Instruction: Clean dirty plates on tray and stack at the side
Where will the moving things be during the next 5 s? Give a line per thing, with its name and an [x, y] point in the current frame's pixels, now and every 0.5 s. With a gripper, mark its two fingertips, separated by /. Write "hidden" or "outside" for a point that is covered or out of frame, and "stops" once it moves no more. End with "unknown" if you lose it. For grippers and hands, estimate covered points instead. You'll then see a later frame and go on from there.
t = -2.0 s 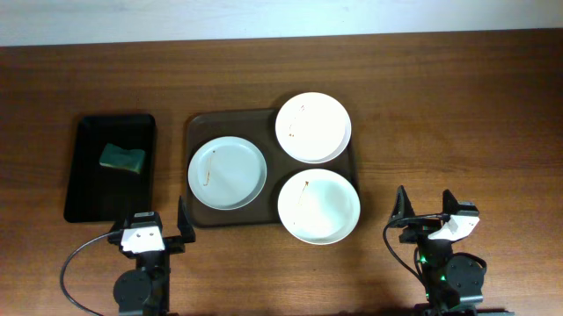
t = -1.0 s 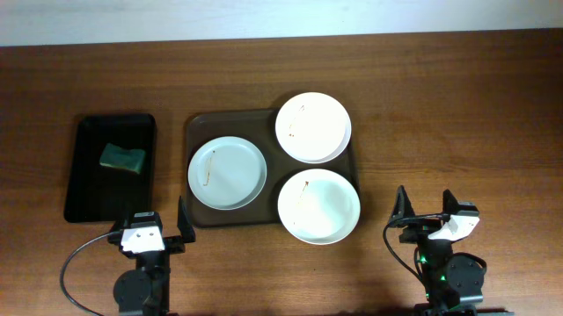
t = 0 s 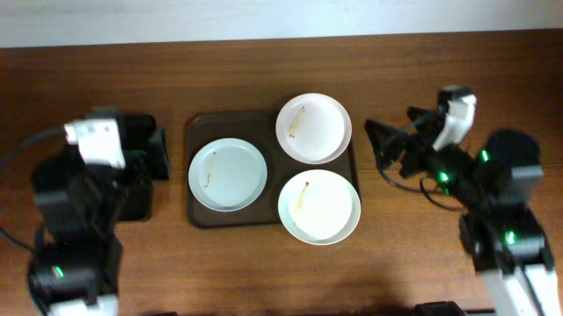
green sponge: [122, 158] [122, 158] [122, 158] [122, 158] [124, 161] [125, 150] [150, 142] [209, 162] [209, 174] [223, 171] [214, 154]
pale blue plate: [227, 173] [227, 173] [226, 173] [225, 174] [224, 174] [224, 174] [224, 174] [225, 170] [226, 174] [225, 164] [226, 157]
robot's left gripper: [103, 130]/[159, 128] [121, 130]/[165, 122] [116, 120]/[160, 113] [119, 153]/[135, 142] [121, 166]/[128, 159] [122, 143]/[122, 143] [144, 142]/[144, 142] [222, 155]/[222, 155] [206, 147]/[206, 147] [227, 166]/[227, 166] [217, 147]/[217, 147]
robot's right gripper: [362, 120]/[399, 109] [243, 139]/[273, 135] [257, 169]/[272, 168] [262, 170]/[263, 170] [262, 170]/[262, 170] [261, 169]/[262, 169] stops

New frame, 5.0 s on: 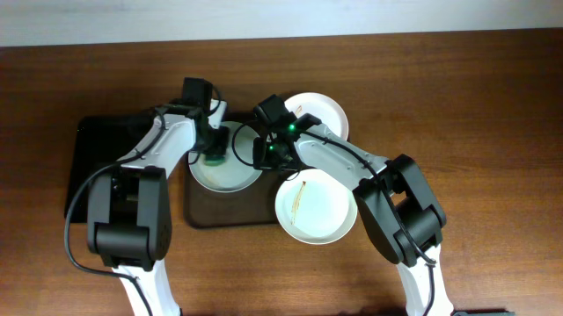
green sponge: [214, 154] [214, 153] [206, 144] [198, 136] hidden [194, 133] [195, 132] [196, 131] [196, 130] [198, 130] [197, 137]
pale blue plate: [226, 157] [222, 165] [241, 152] [260, 139] [271, 131] [323, 106] [398, 141] [414, 155] stops
pale green plate: [316, 206] [316, 206] [316, 206] [316, 206] [316, 206] [316, 206] [316, 206] [316, 206] [316, 206] [311, 206] [244, 175]
robot's left gripper: [217, 147]/[217, 147] [208, 144]/[208, 144] [175, 131]/[175, 131] [194, 127]/[194, 127] [194, 126]/[194, 126] [194, 125]/[194, 125] [194, 124]/[194, 124] [195, 121]/[195, 121] [195, 121]/[195, 121] [198, 122]/[198, 122] [197, 130]/[197, 130]
robot's right gripper: [262, 165]/[262, 165] [260, 166]/[261, 166] [269, 171]/[269, 171] [302, 140]/[302, 140] [293, 126]/[293, 126] [340, 110]/[340, 110] [457, 160]/[457, 160] [432, 149]/[447, 160] [343, 212]/[359, 219] [346, 219]/[346, 219] [281, 179]/[281, 180]

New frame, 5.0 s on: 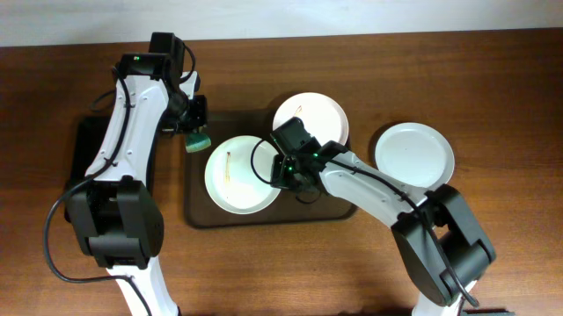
green sponge: [197, 137] [204, 148] [229, 158] [235, 170] [232, 177] [225, 180] [220, 180] hidden [220, 167] [202, 142] [195, 133]
pale green plate: [244, 175] [244, 175] [241, 173] [239, 173] [238, 171] [238, 168] [240, 164] [244, 160] [232, 182] [262, 169] [271, 147]
robot's left gripper: [197, 130]/[197, 130] [204, 137]/[204, 137] [235, 166]/[235, 166] [230, 182]/[230, 182] [204, 184]/[204, 184] [238, 202]/[238, 202] [210, 162]/[210, 162] [235, 149]/[235, 149] [203, 168]/[203, 168] [199, 130]/[199, 130] [195, 124]/[195, 124]
robot's right gripper: [281, 179]/[281, 180] [279, 176]/[284, 177] [276, 178]/[277, 178] [275, 179]/[275, 179] [271, 182]/[271, 182] [273, 179]/[273, 179] [272, 178]/[272, 178] [275, 174]/[275, 174] [263, 183]/[263, 183] [281, 185]/[281, 185] [303, 147]/[303, 147]

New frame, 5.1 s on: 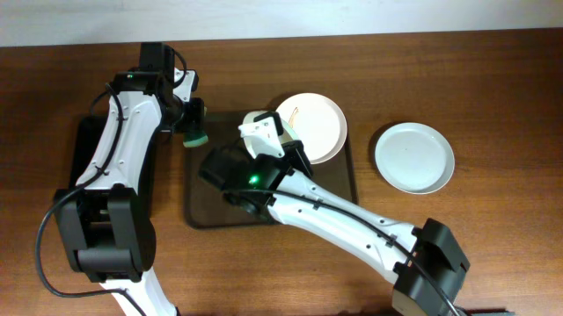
green sponge: [195, 133] [195, 133] [195, 133] [196, 133] [197, 133] [197, 133] [208, 139] [231, 150] [239, 142] [235, 143] [228, 142]
pale green plate: [271, 143] [270, 142] [382, 152] [415, 155] stops
pinkish white plate: [309, 128] [309, 128] [309, 128] [297, 140] [282, 156] [274, 163] [265, 162] [251, 157] [251, 153] stops
robot's left gripper: [195, 125]/[195, 125] [195, 125]/[195, 125] [195, 125]/[195, 125] [195, 125]/[195, 125] [197, 125]/[197, 125] [197, 124]/[197, 124] [201, 125]/[201, 125] [237, 145]/[237, 145] [248, 144]/[248, 144] [217, 157]/[217, 157] [232, 135]/[232, 135]
robot's right gripper: [300, 145]/[300, 144] [298, 146]/[298, 146] [465, 150]/[465, 150] [413, 135]/[432, 146] [329, 157]/[330, 158] [298, 150]/[320, 152] [290, 166]/[291, 166] [286, 167]/[287, 167] [288, 166]/[288, 166] [279, 166]/[279, 166] [285, 161]/[285, 161]

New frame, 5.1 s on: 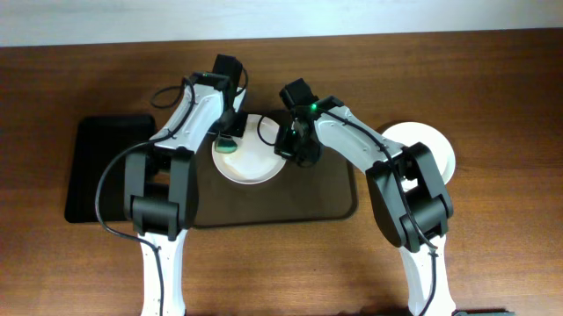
green sponge: [226, 141] [220, 144] [229, 158] [239, 159] [216, 151] [203, 129] [208, 126] [208, 126] [172, 129] [118, 153] [115, 182]
pinkish white plate: [249, 149] [250, 149] [253, 149] [255, 149] [253, 154] [287, 140] [316, 124] [363, 140] [408, 153] stops
robot's left gripper: [229, 136]/[229, 136] [212, 141]/[212, 141] [225, 143]/[225, 143] [255, 157]/[255, 157] [213, 147]/[213, 147] [206, 119]/[206, 119] [207, 118]/[207, 118] [207, 118]/[207, 118] [206, 119]/[206, 119] [104, 159]/[104, 159] [109, 124]/[154, 111]
robot's right gripper: [285, 158]/[286, 158] [288, 156]/[288, 156] [288, 156]/[288, 156] [292, 155]/[292, 155] [285, 160]/[285, 160] [346, 134]/[347, 134] [325, 122]/[325, 122] [453, 149]/[453, 150] [421, 172]/[450, 191] [331, 131]/[373, 141] [360, 121]/[408, 129]

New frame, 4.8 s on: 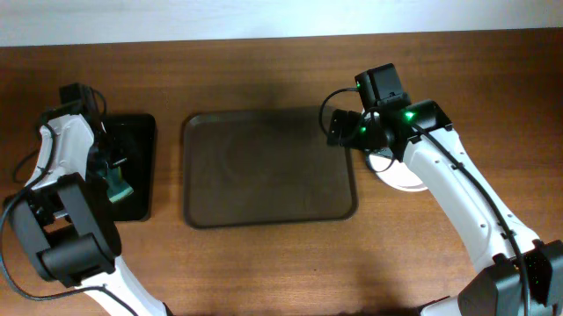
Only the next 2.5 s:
robot's left gripper: [97, 179]/[135, 161] [127, 115]/[172, 106] [127, 115]/[173, 105] [127, 116]/[173, 106] [115, 175]/[166, 166] [124, 206]/[173, 197]
robot's right gripper: [331, 133]/[373, 142] [466, 132]/[532, 150] [410, 175]/[458, 175] [394, 190]/[437, 189] stops

